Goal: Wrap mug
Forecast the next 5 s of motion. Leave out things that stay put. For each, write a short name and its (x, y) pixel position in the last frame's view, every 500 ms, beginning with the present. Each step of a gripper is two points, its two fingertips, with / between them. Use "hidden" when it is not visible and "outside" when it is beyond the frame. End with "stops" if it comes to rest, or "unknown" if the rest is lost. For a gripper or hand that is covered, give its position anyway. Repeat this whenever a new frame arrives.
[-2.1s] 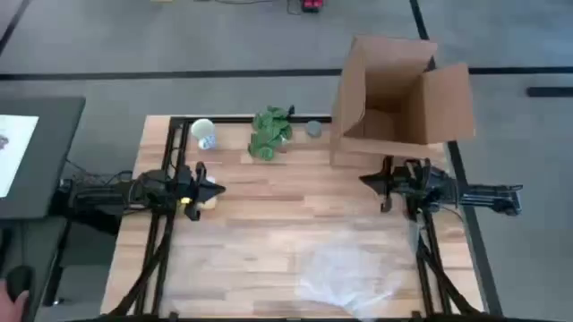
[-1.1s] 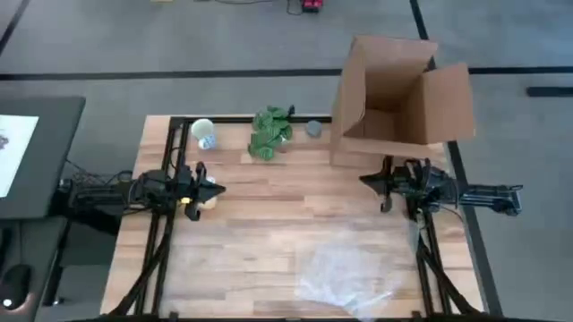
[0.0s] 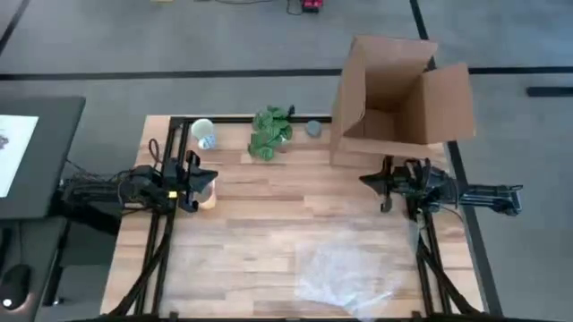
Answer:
white mug with blue pattern: (203, 134) (203, 134) hidden (204, 135) (204, 135) (210, 144) (221, 164) (229, 182) (223, 170) (216, 162) (217, 160)
left gripper: (218, 174)/(218, 173) (235, 152)/(235, 150) (221, 136)/(216, 128) (209, 133)/(206, 125) (207, 134)/(208, 128) (212, 142)/(213, 138) (223, 162)/(224, 158) (230, 180)/(231, 176) (225, 167)/(226, 163) (218, 159)/(218, 156) (220, 158)/(220, 150)

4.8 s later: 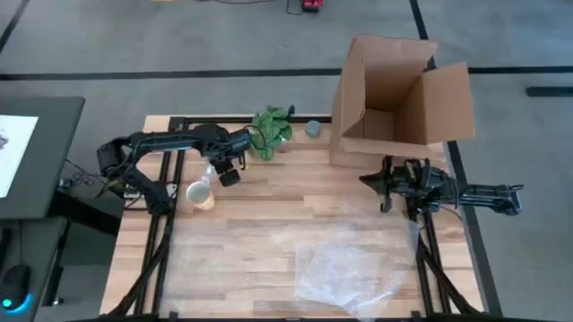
left gripper: (218, 159)/(219, 153) (222, 157)/(220, 146) (233, 172)/(230, 160) (256, 219)/(258, 207) (263, 238)/(265, 227) (262, 244)/(265, 234) (261, 247)/(264, 236) (261, 246)/(264, 236) (256, 248)/(258, 238) (248, 251)/(251, 242) (250, 251)/(252, 242)
right gripper: (359, 179)/(359, 177) (359, 179)/(359, 177) (359, 179)/(359, 177) (358, 182)/(358, 180) (359, 187)/(359, 185) (343, 231)/(343, 229) (323, 266)/(323, 264) (306, 272)/(305, 269) (301, 255)/(297, 246) (300, 250)/(298, 246) (296, 247)/(294, 243)

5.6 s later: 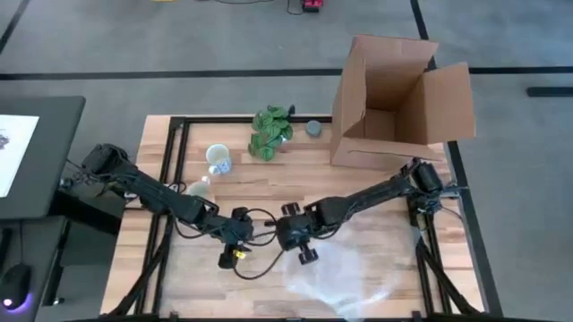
clear bubble wrap sheet: (344, 263) (324, 234) (312, 217) (313, 217) (313, 217) (313, 217) (313, 218) (306, 219) (293, 227) (303, 235) (302, 214)
left gripper: (252, 250)/(253, 241) (253, 249)/(254, 240) (253, 249)/(255, 240) (253, 249)/(255, 240) (254, 249)/(256, 240) (257, 250)/(260, 240) (258, 251)/(261, 240) (265, 253)/(268, 242) (271, 251)/(275, 238) (271, 230)/(273, 214) (271, 228)/(272, 213)
right gripper: (291, 242)/(290, 240) (283, 219)/(283, 216) (283, 204)/(284, 198) (295, 201)/(296, 190) (352, 233)/(358, 222) (368, 228)/(372, 220) (365, 224)/(367, 221) (349, 231)/(350, 228) (319, 263)/(320, 260) (323, 286)/(324, 284) (307, 252)/(308, 249)

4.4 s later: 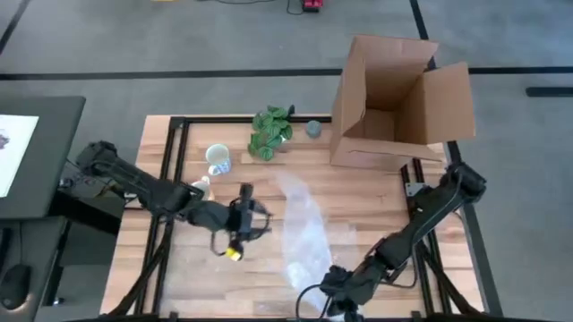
clear bubble wrap sheet: (304, 240) (303, 218) (302, 196) (301, 174) (305, 189) (308, 203) (309, 219) (304, 239) (299, 259) (298, 235) (305, 230)
left gripper: (271, 230)/(273, 215) (271, 228)/(272, 213) (270, 226)/(271, 212) (269, 224)/(269, 210) (268, 213)/(260, 201) (266, 202)/(250, 191) (266, 195)/(245, 186) (269, 196)/(247, 188) (271, 197)/(250, 191) (257, 187)/(245, 179) (250, 190)/(243, 183)
right gripper: (326, 293)/(327, 291) (310, 258)/(311, 256) (294, 224)/(295, 221) (278, 189)/(279, 186) (297, 207)/(299, 205) (316, 226)/(318, 223) (329, 250)/(331, 247) (333, 282)/(334, 279) (337, 314)/(337, 311) (349, 288)/(350, 285) (365, 279)/(366, 276)

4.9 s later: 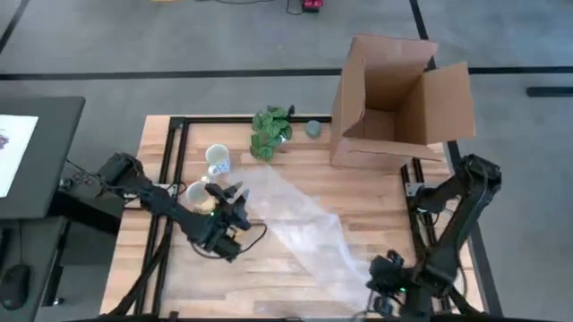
clear bubble wrap sheet: (304, 233) (310, 221) (306, 227) (302, 234) (300, 235) (297, 236) (288, 236) (290, 240) (293, 242) (293, 240) (300, 229)
left gripper: (249, 189)/(243, 182) (254, 197)/(247, 189) (254, 196)/(248, 188) (255, 195)/(249, 186) (258, 199)/(252, 190) (261, 202)/(256, 193) stops
right gripper: (365, 285)/(366, 283) (363, 243)/(364, 241) (366, 250)/(367, 247) (369, 256)/(369, 253) (369, 261)/(370, 258) (366, 265)/(367, 262) (326, 262)/(326, 259) (332, 258)/(333, 256) (348, 259)/(349, 257) (343, 265)/(344, 263) (359, 245)/(360, 242)

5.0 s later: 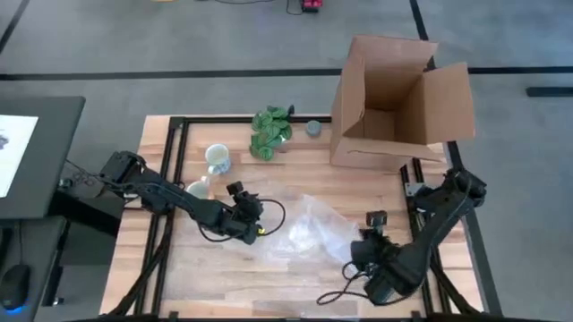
clear bubble wrap sheet: (300, 229) (305, 229) (309, 227) (316, 228) (312, 229) stops
left gripper: (262, 202)/(259, 193) (262, 207)/(260, 199) (261, 212)/(260, 206) (260, 213)/(258, 207) (261, 214)/(260, 207) (259, 216)/(258, 208) (256, 217)/(255, 209) (253, 219)/(253, 209) (240, 186)/(239, 175) (226, 162)/(222, 151) (221, 162)/(219, 151)
right gripper: (358, 245)/(359, 242) (366, 243)/(367, 241) (372, 234)/(373, 232) (389, 233)/(390, 230) (380, 254)/(381, 251) (374, 248)/(377, 244) (368, 242)/(372, 236) (362, 236)/(367, 229) (356, 235)/(364, 226) stops

